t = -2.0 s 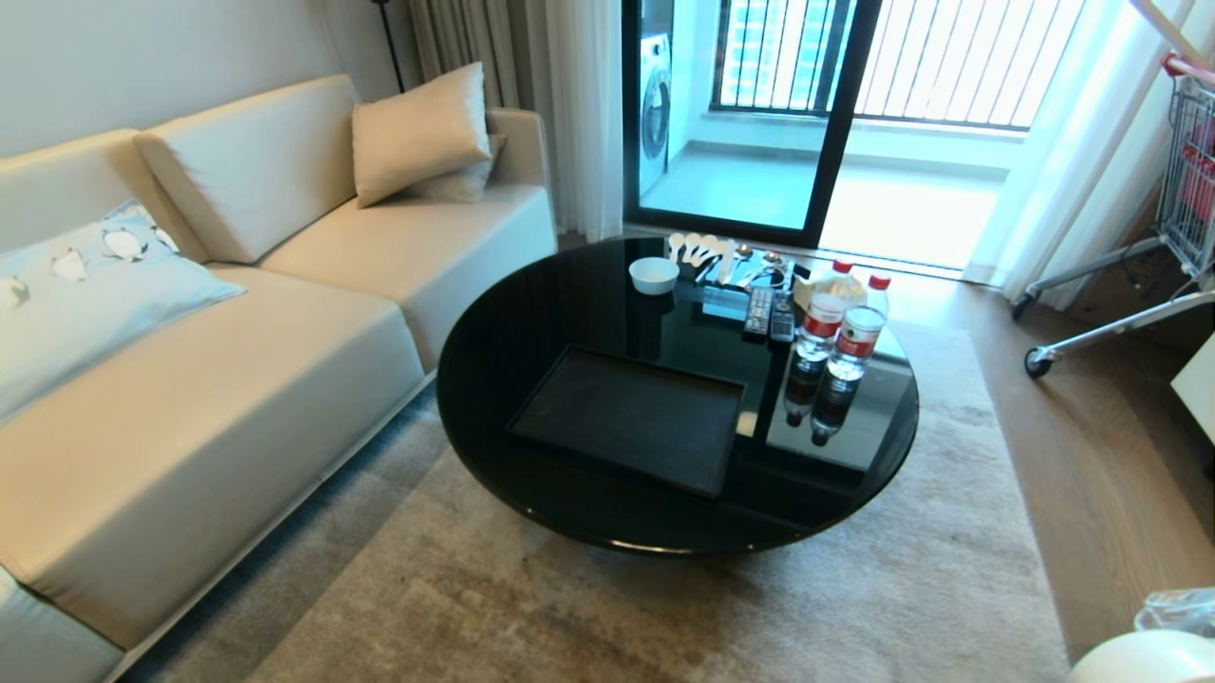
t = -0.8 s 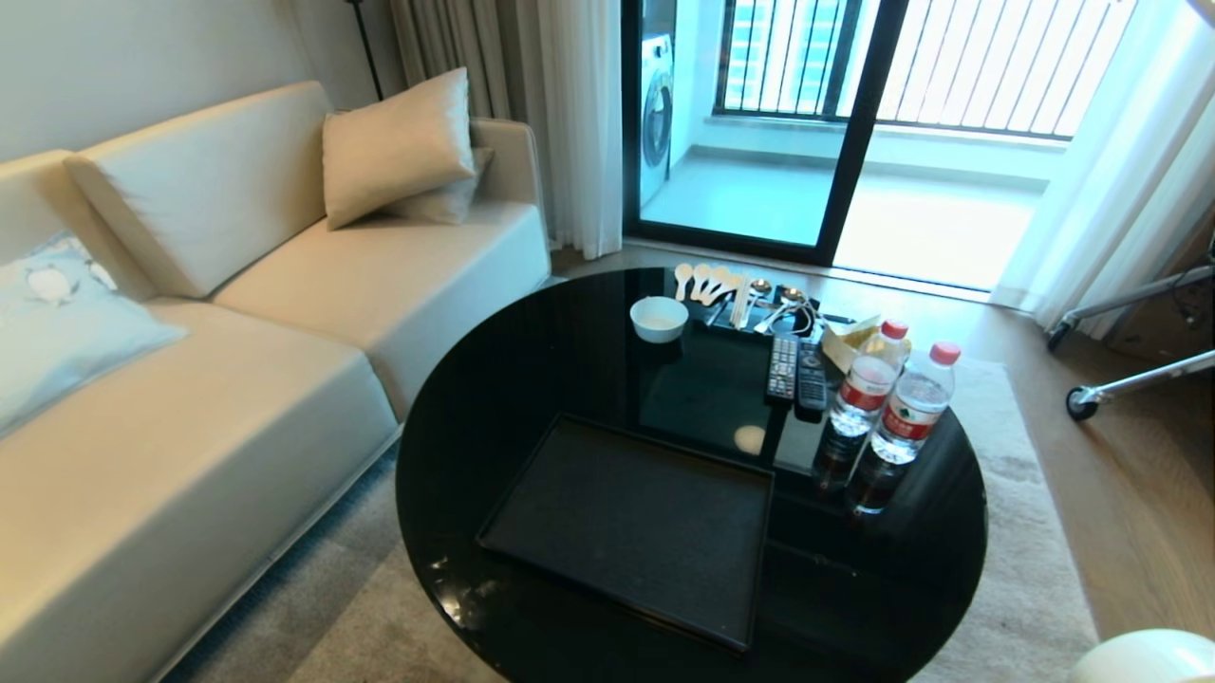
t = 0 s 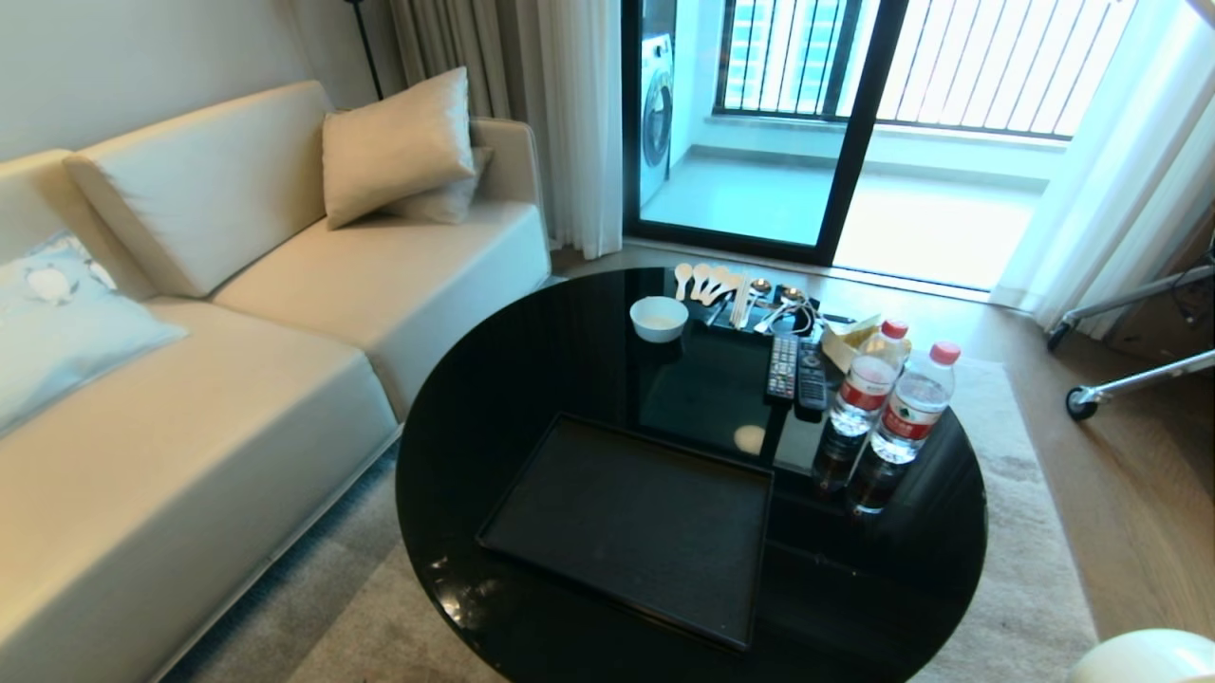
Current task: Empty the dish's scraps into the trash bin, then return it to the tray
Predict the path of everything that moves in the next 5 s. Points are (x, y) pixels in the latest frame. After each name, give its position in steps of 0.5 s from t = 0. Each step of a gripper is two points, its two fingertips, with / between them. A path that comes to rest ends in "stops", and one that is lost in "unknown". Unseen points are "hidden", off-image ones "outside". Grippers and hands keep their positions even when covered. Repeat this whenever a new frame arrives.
white bowl: (1150, 664) (1151, 664) (1152, 668) (1154, 650) (1072, 579) (900, 484) (776, 484) (719, 503) (708, 508) stops
robot's right gripper: outside outside outside outside (1113, 524)/(1115, 522) (939, 453)/(941, 452) (811, 461)/(813, 460) (757, 498)/(759, 498) (746, 504)/(747, 504) stops

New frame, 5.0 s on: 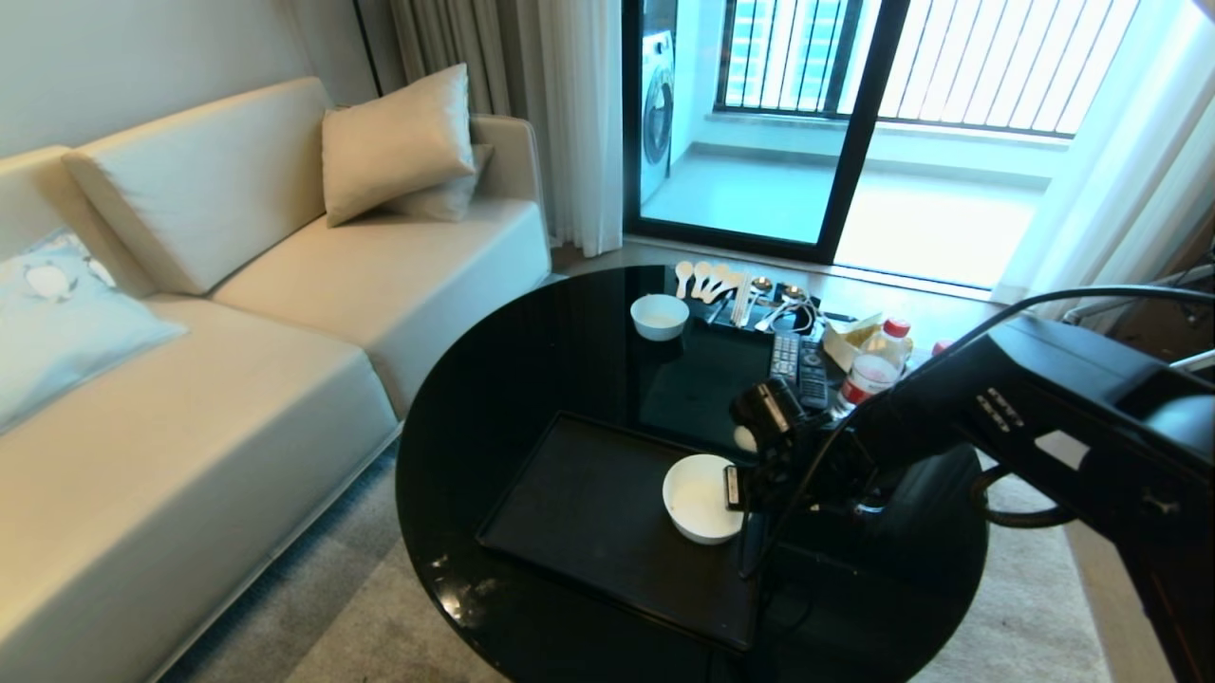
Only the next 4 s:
robot's right gripper: (742, 498)/(753, 498) (723, 474)/(772, 476) (746, 449)/(816, 452) (859, 462)/(913, 463) (1028, 511)/(1030, 511) (1168, 580)/(1171, 580) (1204, 681)/(1207, 681) outside outside

